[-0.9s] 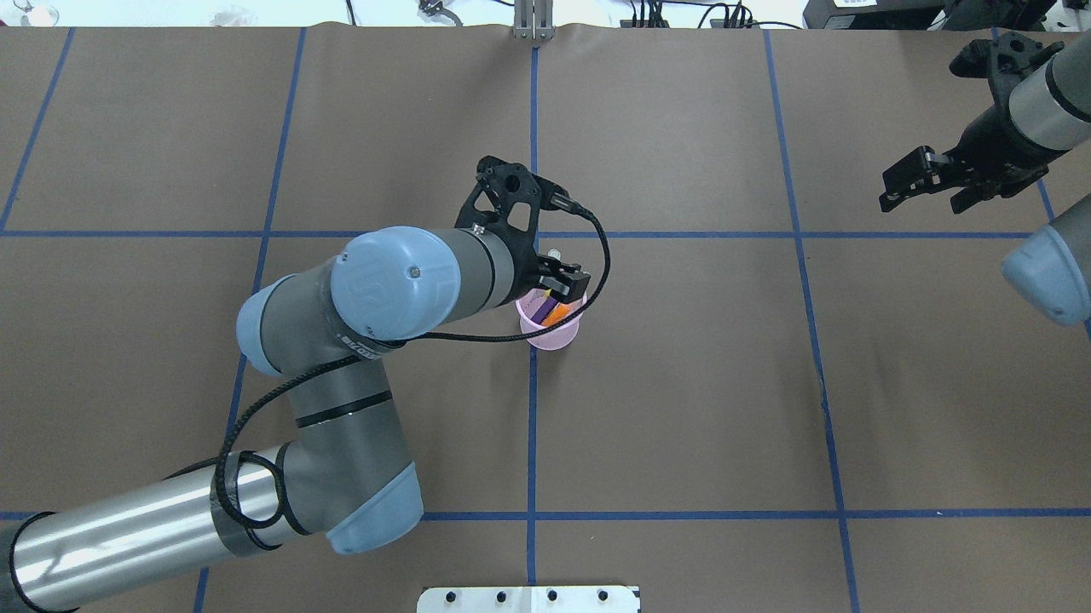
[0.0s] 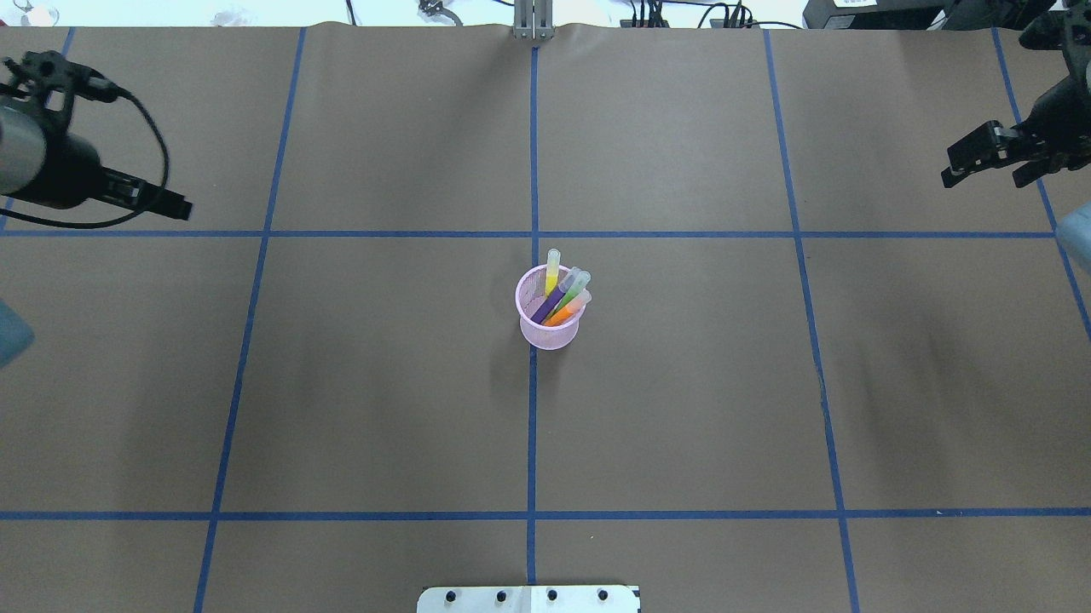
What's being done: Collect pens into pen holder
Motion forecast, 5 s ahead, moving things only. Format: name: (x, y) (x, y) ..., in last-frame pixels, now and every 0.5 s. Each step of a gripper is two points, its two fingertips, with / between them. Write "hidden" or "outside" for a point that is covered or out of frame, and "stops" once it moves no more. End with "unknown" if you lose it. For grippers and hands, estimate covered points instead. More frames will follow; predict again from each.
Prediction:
robot's left gripper: (131, 193)/(194, 212) outside outside outside outside outside outside outside outside outside outside
robot's right gripper: (946, 183)/(1012, 183) (1033, 179)/outside (1084, 182)/outside outside outside outside outside outside stops

